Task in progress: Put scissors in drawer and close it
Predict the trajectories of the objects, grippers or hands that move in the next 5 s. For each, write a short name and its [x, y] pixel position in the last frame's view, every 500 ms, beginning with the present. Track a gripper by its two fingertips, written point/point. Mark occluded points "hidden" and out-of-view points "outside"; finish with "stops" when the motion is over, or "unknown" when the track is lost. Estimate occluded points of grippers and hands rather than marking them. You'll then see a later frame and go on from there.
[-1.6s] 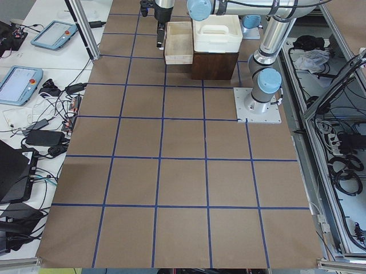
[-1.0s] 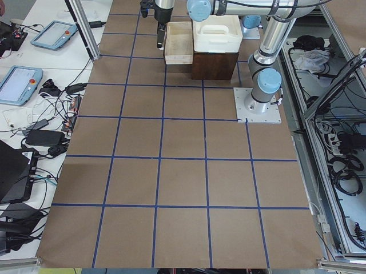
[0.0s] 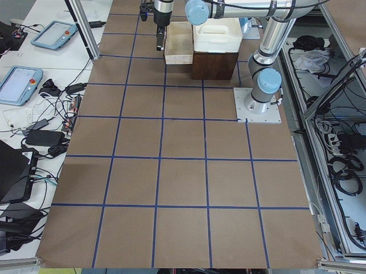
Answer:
robot's right gripper: outside outside outside outside outside [196, 2]/[186, 1] [197, 3]/[186, 3] [197, 6]/[187, 5] stops

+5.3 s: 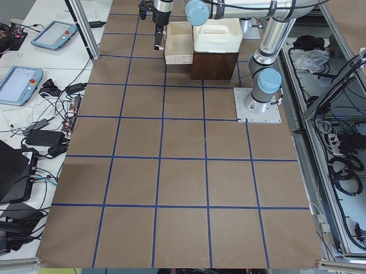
orange-handled scissors: hidden hidden hidden hidden hidden hidden hidden hidden [172, 18] [172, 33] [173, 40]
robot's right gripper: [194, 5]/[188, 5] [194, 5]/[188, 5] [193, 5]/[189, 5] [192, 3]/[188, 2] outside outside outside outside [173, 18]/[168, 17] [174, 30]/[169, 29] [174, 33]/[170, 32]

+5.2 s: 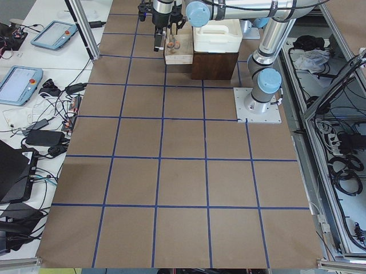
robot's left gripper: [156, 52]/[157, 40] [156, 53]/[156, 41] [155, 55]/[156, 43] [150, 58]/[150, 46] [138, 55]/[139, 44] [138, 52]/[139, 42] [138, 48]/[141, 37] [140, 53]/[143, 43] [143, 56]/[147, 47] [146, 57]/[150, 48] [150, 58]/[154, 48]
robot's right gripper: [175, 33]/[170, 33] [178, 30]/[165, 28] [175, 12]/[161, 8] outside outside outside outside outside outside outside outside

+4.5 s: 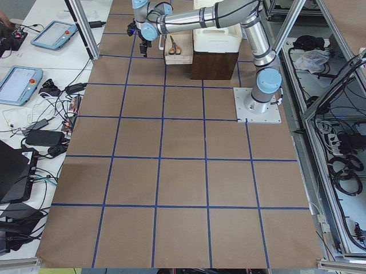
orange-handled scissors: [174, 47] [174, 47] [174, 47] [175, 47] [178, 47] [182, 47] [186, 47] stops
wooden drawer with white handle: [178, 43] [178, 43] [178, 43] [179, 43] [183, 43] [187, 43] [191, 43] stops
robot's left gripper: [146, 57]/[150, 48] [150, 58]/[154, 48] [152, 56]/[156, 47] [155, 56]/[158, 47] [157, 53]/[161, 44] [163, 54]/[167, 45] [167, 52]/[171, 42] [169, 49]/[172, 39] [169, 51]/[172, 41] [171, 51]/[175, 42] [172, 51]/[176, 42]

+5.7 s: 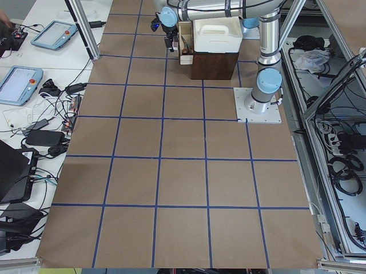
wooden drawer with white handle: [192, 43] [194, 43] [197, 43] [199, 43] [202, 43] stops
robot's left gripper: [173, 52]/[177, 43] [176, 53]/[180, 44] [178, 52]/[181, 43] [181, 52]/[184, 43] [183, 51]/[186, 42] [185, 51]/[188, 41] [187, 51]/[190, 42] [188, 52]/[191, 42] [178, 45]/[181, 35] [167, 37]/[169, 27] [164, 32]/[166, 22]

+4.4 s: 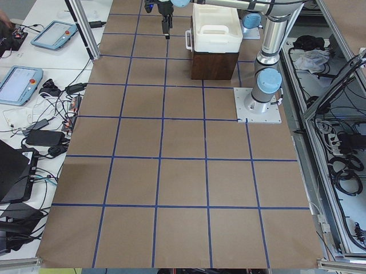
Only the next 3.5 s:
robot's left gripper: [168, 39]/[170, 29] [166, 32]/[167, 21] [163, 33]/[164, 23] [164, 35]/[165, 24] [165, 37]/[166, 26] [164, 37]/[164, 26] stops

